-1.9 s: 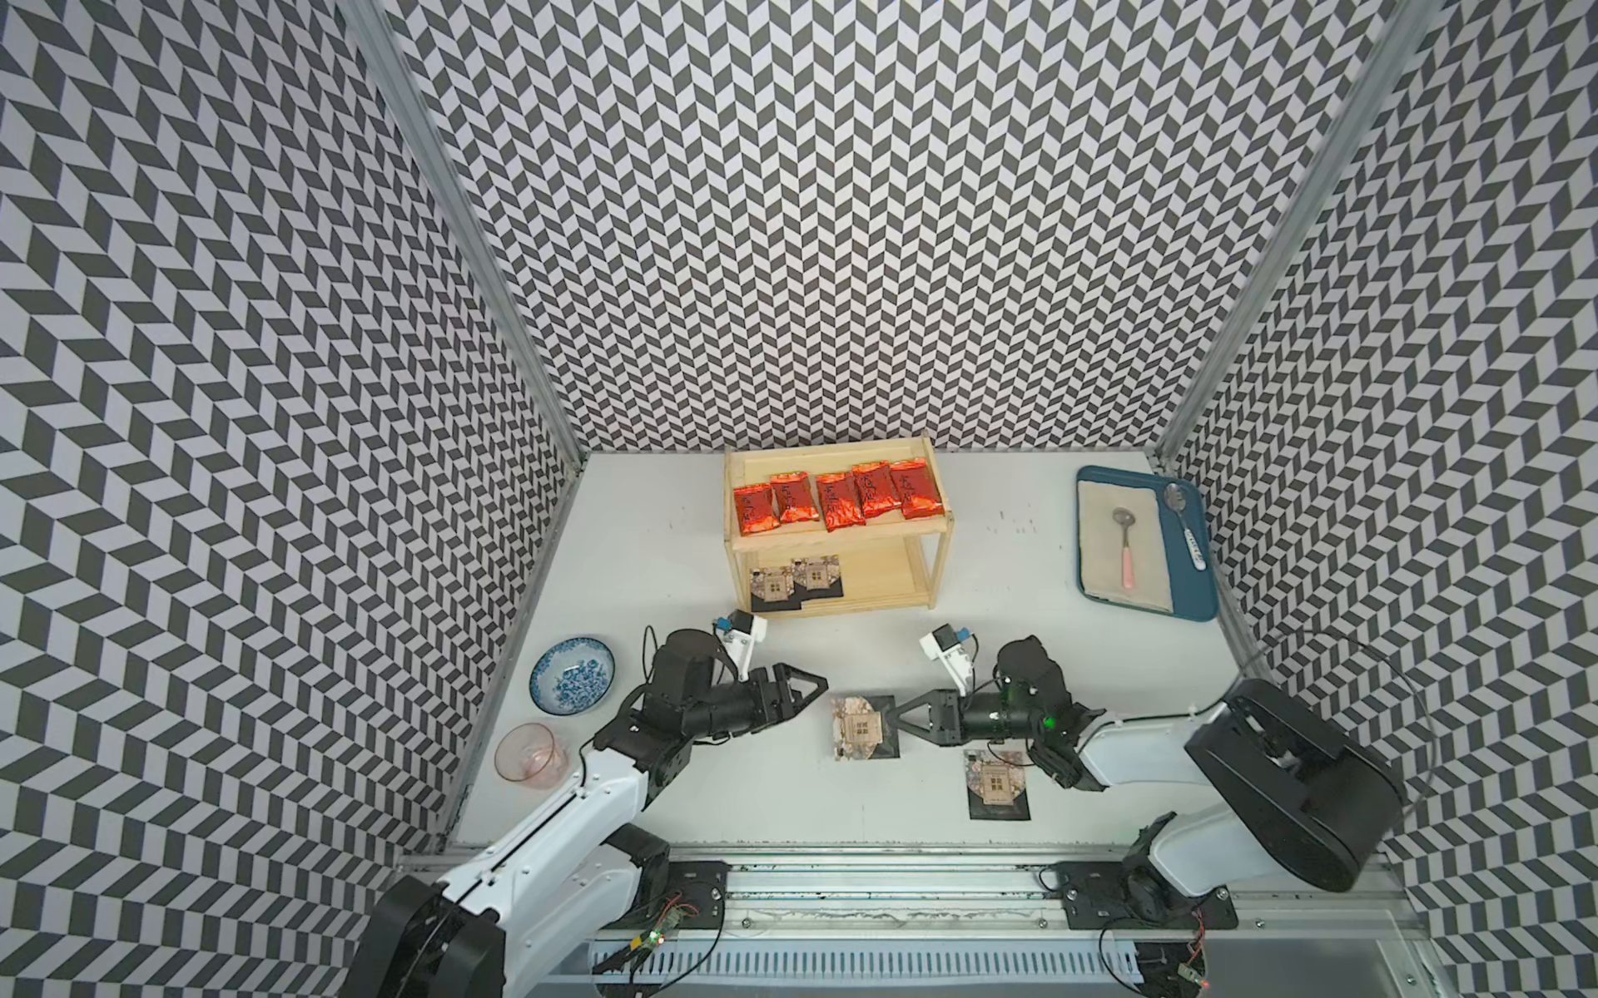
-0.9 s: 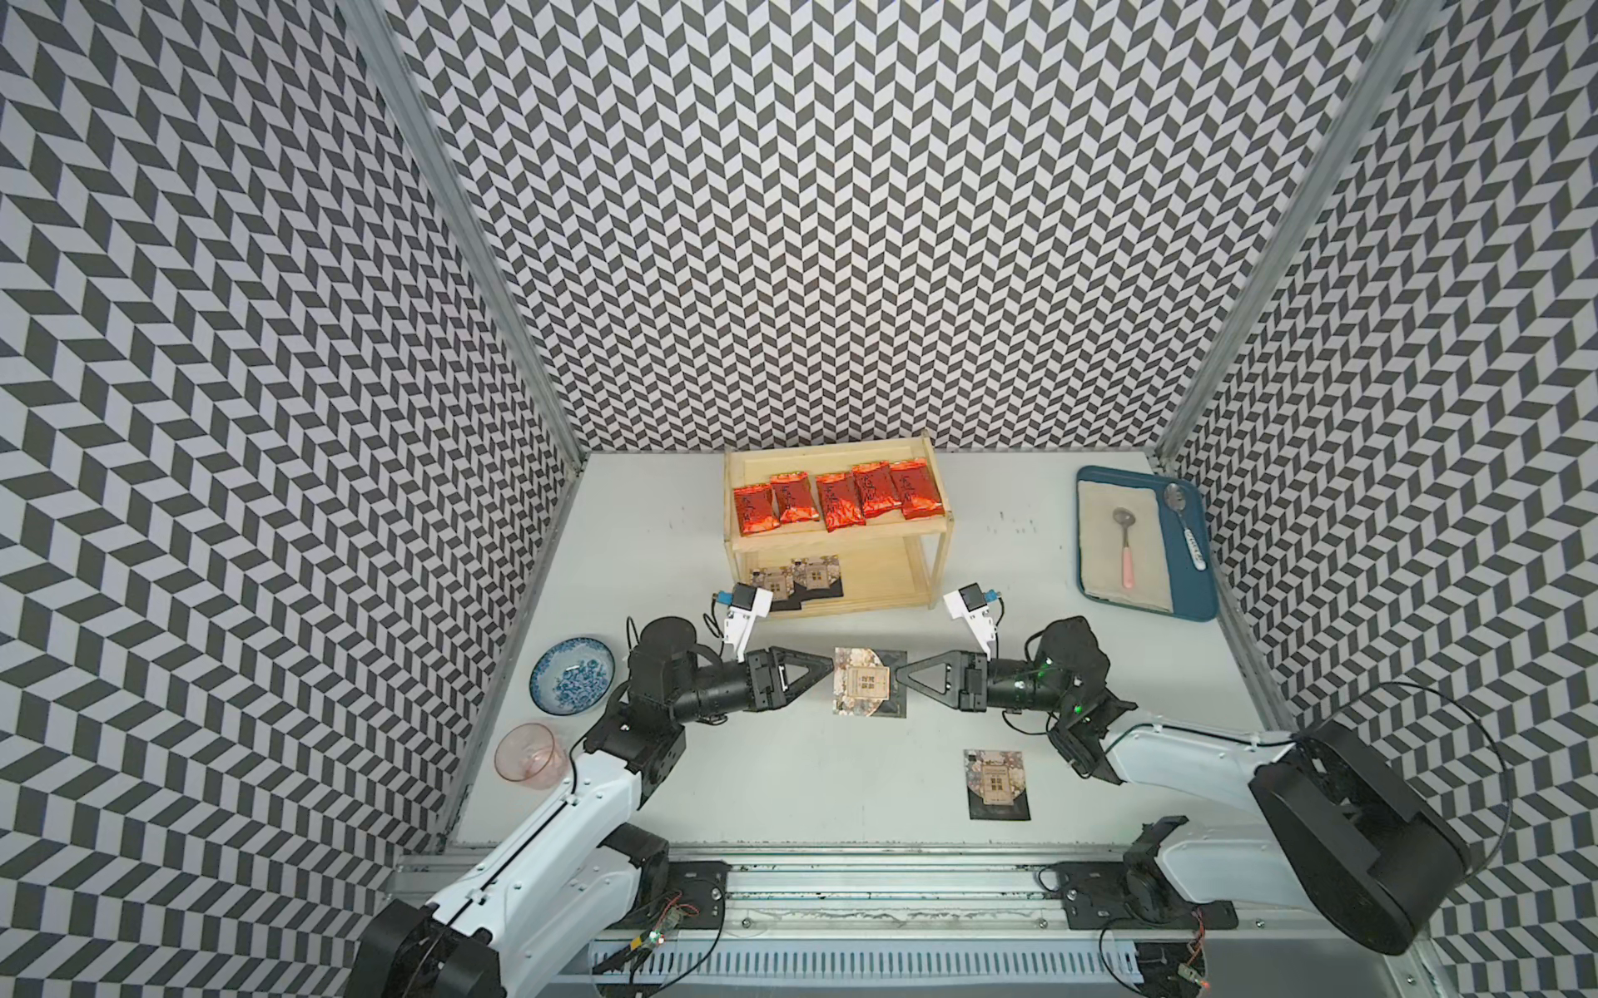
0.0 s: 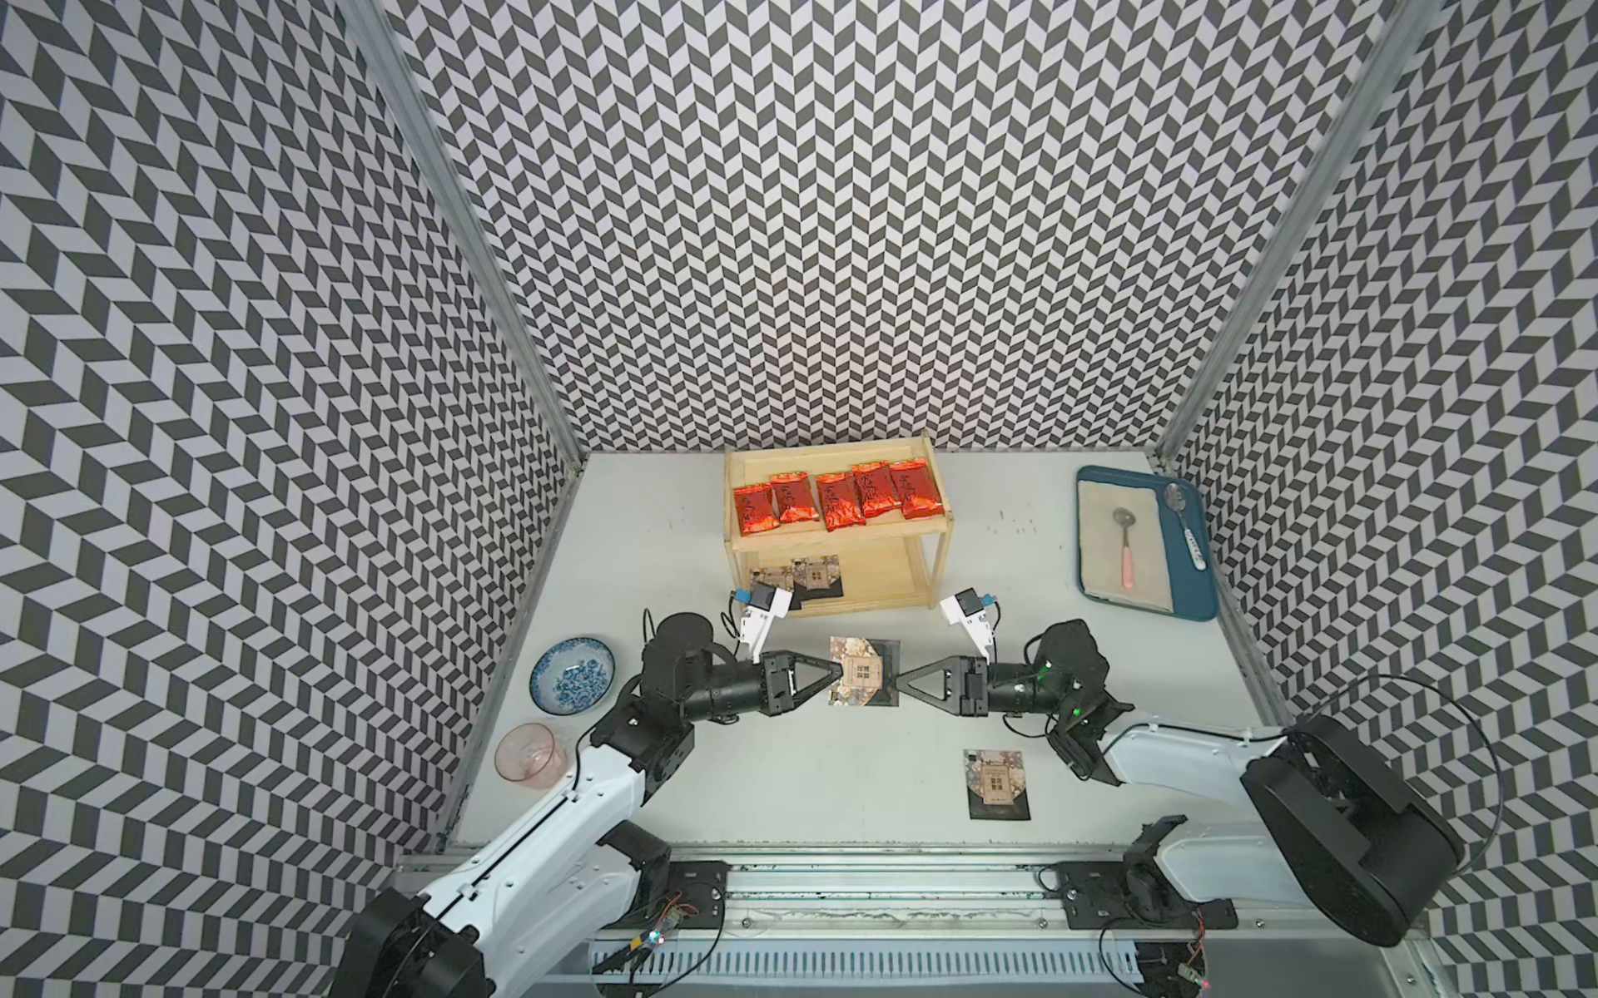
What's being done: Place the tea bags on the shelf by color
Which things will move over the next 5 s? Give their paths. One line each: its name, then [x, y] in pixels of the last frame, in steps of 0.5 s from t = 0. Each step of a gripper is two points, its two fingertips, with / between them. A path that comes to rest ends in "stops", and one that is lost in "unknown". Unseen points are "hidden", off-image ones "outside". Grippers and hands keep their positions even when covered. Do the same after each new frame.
black and tan tea bag: [864, 671] [864, 671] [878, 644] [893, 617] [895, 595] [873, 586] [861, 578] stops
left gripper: [844, 666]/[844, 674] [844, 666]/[844, 674] [823, 643]/[818, 661] [802, 620]/[792, 649] [789, 607]/[776, 641] [790, 610]/[778, 642] stops
right gripper: [894, 676]/[894, 684] [889, 676]/[889, 684] [902, 654]/[900, 663] [916, 632]/[912, 641] [916, 612]/[910, 622] [890, 602]/[882, 611] [877, 595]/[867, 603] [873, 590]/[863, 596] stops

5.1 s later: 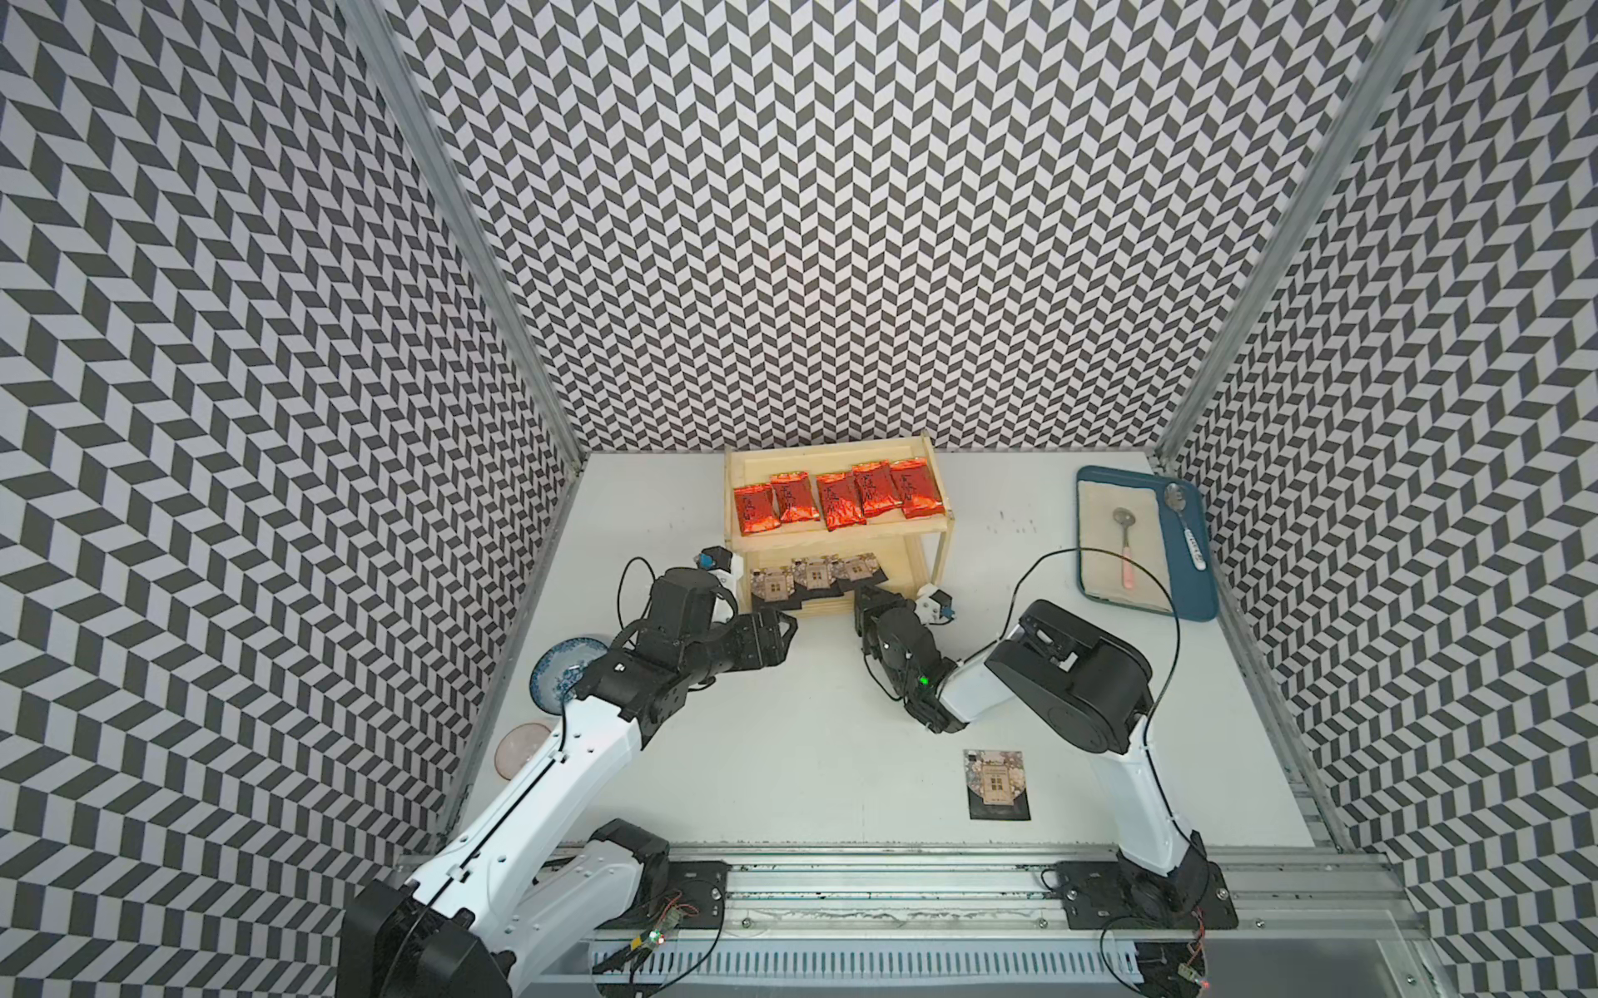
black and tan tea bag: [996, 783] [996, 783] [996, 783] [996, 783] [996, 783] [996, 783] [998, 783] [996, 786] [996, 785] [969, 771] [942, 758]
left gripper: [796, 619]/[789, 649] [796, 619]/[787, 649] [789, 614]/[779, 649] [784, 611]/[774, 646] [785, 613]/[777, 648] [810, 627]/[801, 662] [855, 668]/[849, 685] [866, 681]/[861, 694] [859, 676]/[854, 688] [856, 679]/[851, 692] [868, 697]/[864, 709]
right gripper: [866, 586]/[856, 594] [864, 581]/[851, 589] [854, 571]/[842, 581] [855, 576]/[842, 589] [862, 596]/[849, 616] [896, 666]/[904, 706] [985, 743]/[983, 777] [1011, 763]/[1006, 796] [1001, 769]/[997, 793] [973, 771]/[969, 788] [951, 760]/[949, 775]

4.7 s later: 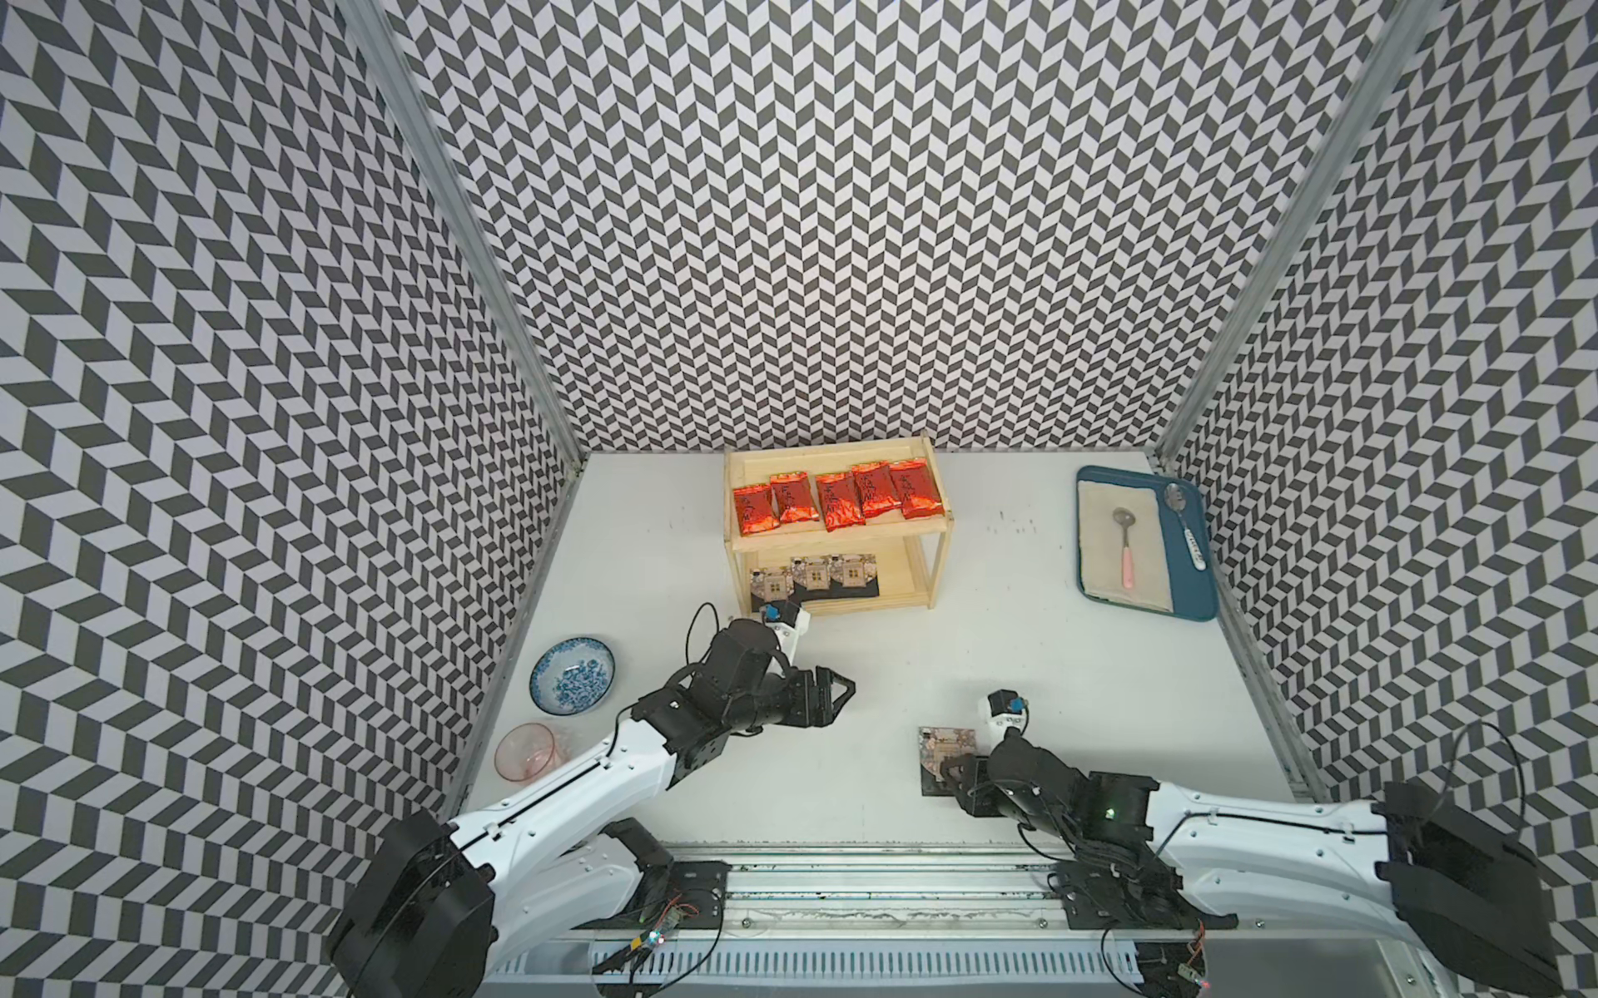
black and tan tea bag: [949, 761] [937, 757] [930, 754] [934, 757] [934, 758] [927, 733] [911, 702] [892, 672] [881, 651] stops
left gripper: [856, 684]/[851, 696] [875, 707]/[872, 718] [894, 725]/[892, 735] [908, 730]/[905, 739] [911, 734]/[909, 741] [909, 710]/[907, 717] [890, 682]/[888, 689] [867, 655]/[867, 661] [854, 635]/[854, 640] stops
right gripper: [954, 763]/[951, 781] [950, 758]/[947, 771] [947, 753]/[945, 763] [949, 751]/[946, 761] [949, 751]/[946, 761] [962, 710]/[970, 739] [959, 693]/[962, 719] [953, 681]/[949, 700] [930, 680]/[925, 699] [911, 677]/[908, 698] [900, 656]/[897, 673]

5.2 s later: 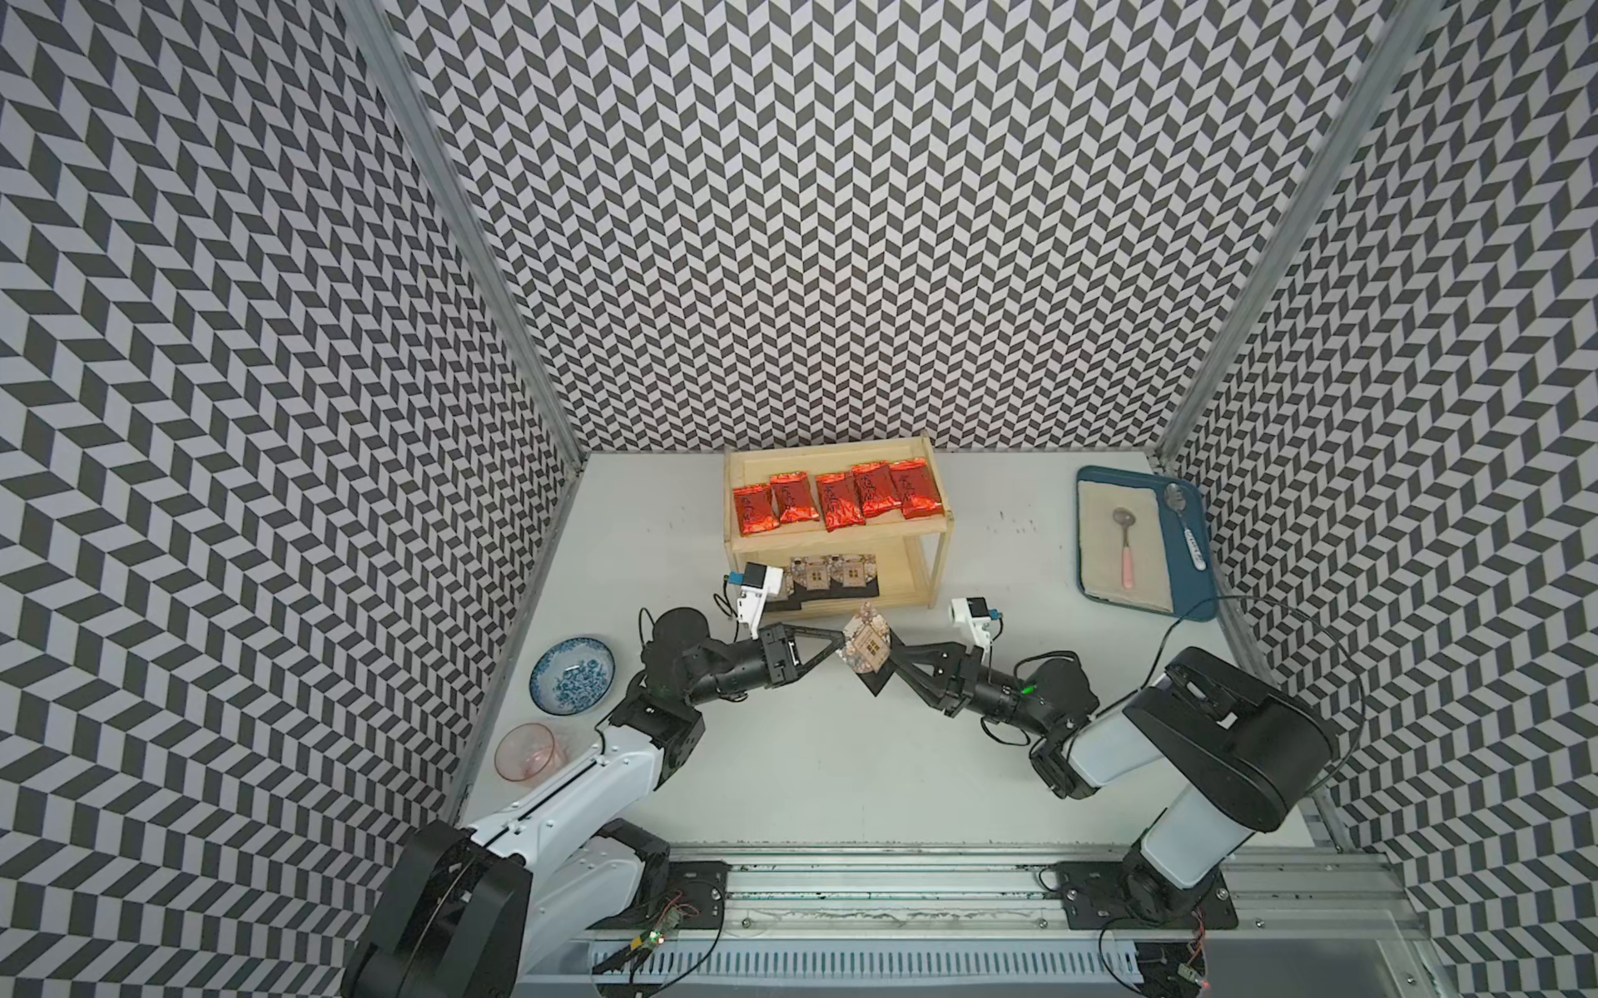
black and tan tea bag: [871, 651] [871, 651] [876, 659] [886, 616] [899, 584] [894, 571] stops
left gripper: [844, 634]/[844, 641] [842, 634]/[842, 641] [839, 626]/[836, 634] [811, 631]/[809, 641] stops
right gripper: [894, 646]/[891, 661] [901, 654]/[896, 664] [909, 659]/[901, 666] [914, 626]/[906, 636] [921, 596]/[914, 604] [916, 584]/[909, 591] [915, 581]/[907, 588] [914, 579]/[906, 586] [916, 581]/[906, 589] [907, 571]/[898, 583] [898, 561]/[891, 577]

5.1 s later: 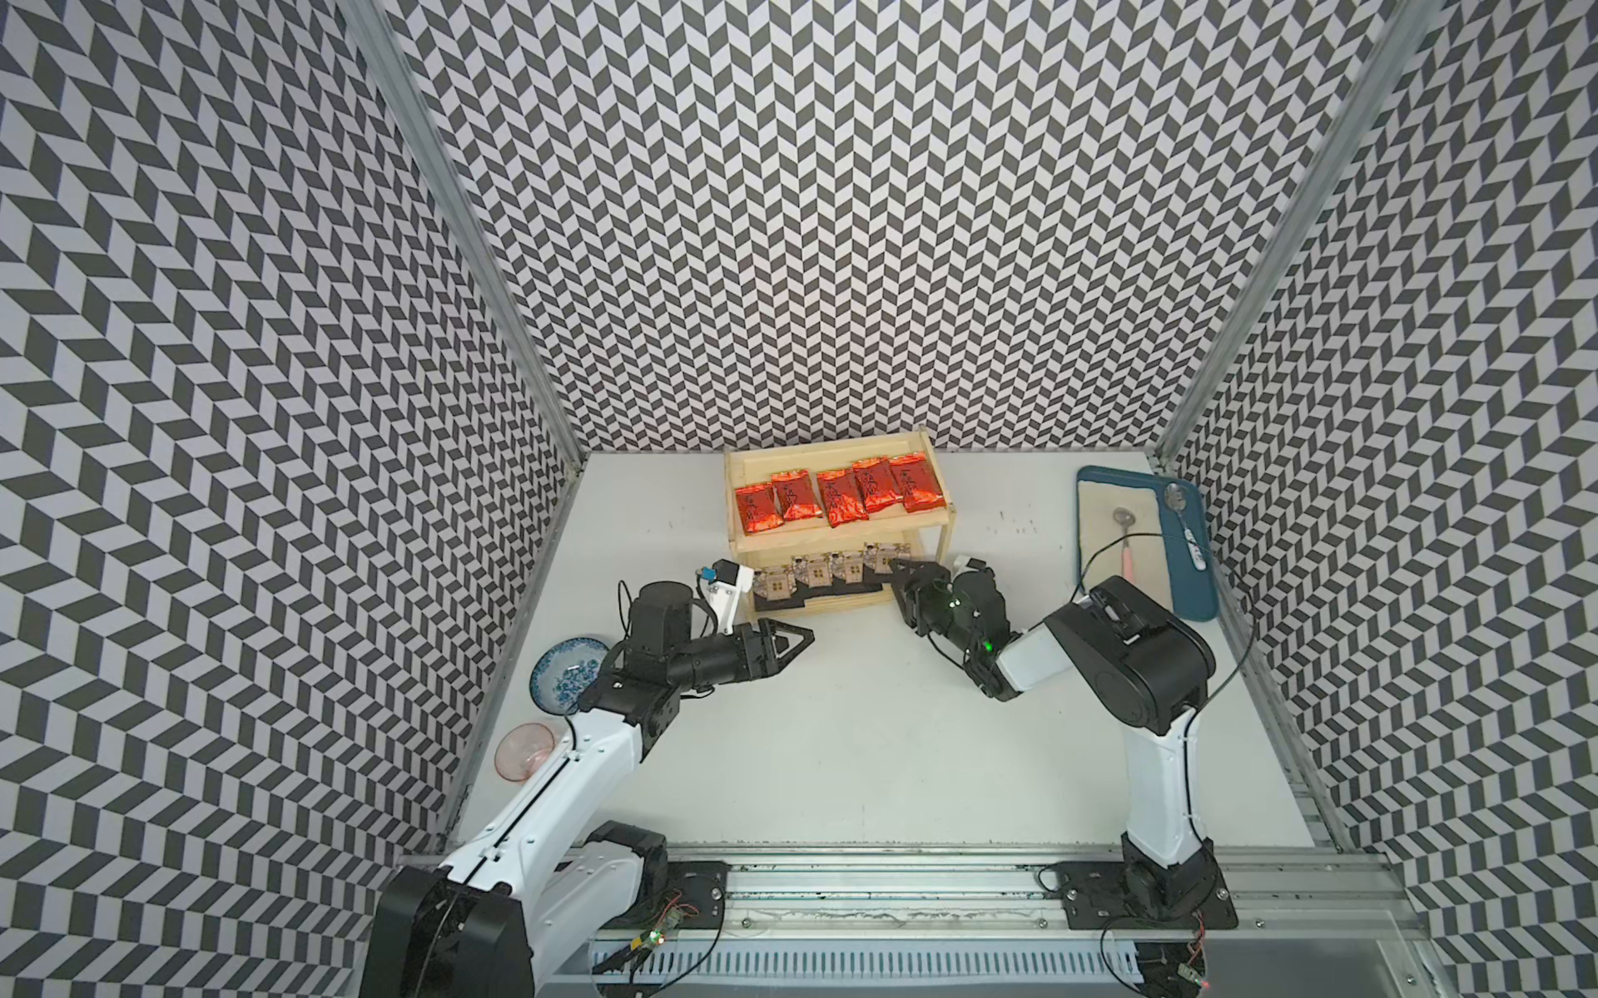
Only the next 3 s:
left gripper: [814, 631]/[811, 641] [814, 631]/[811, 641] [814, 631]/[811, 641] [812, 629]/[809, 639] [778, 600]/[778, 625] [717, 573]/[723, 612] [694, 591]/[707, 616]
right gripper: [896, 559]/[889, 576] [900, 553]/[894, 571] [905, 550]/[899, 567] [908, 553]/[897, 571] [934, 560]/[924, 592] [1025, 568]/[1018, 616] [1106, 571]/[1091, 616]

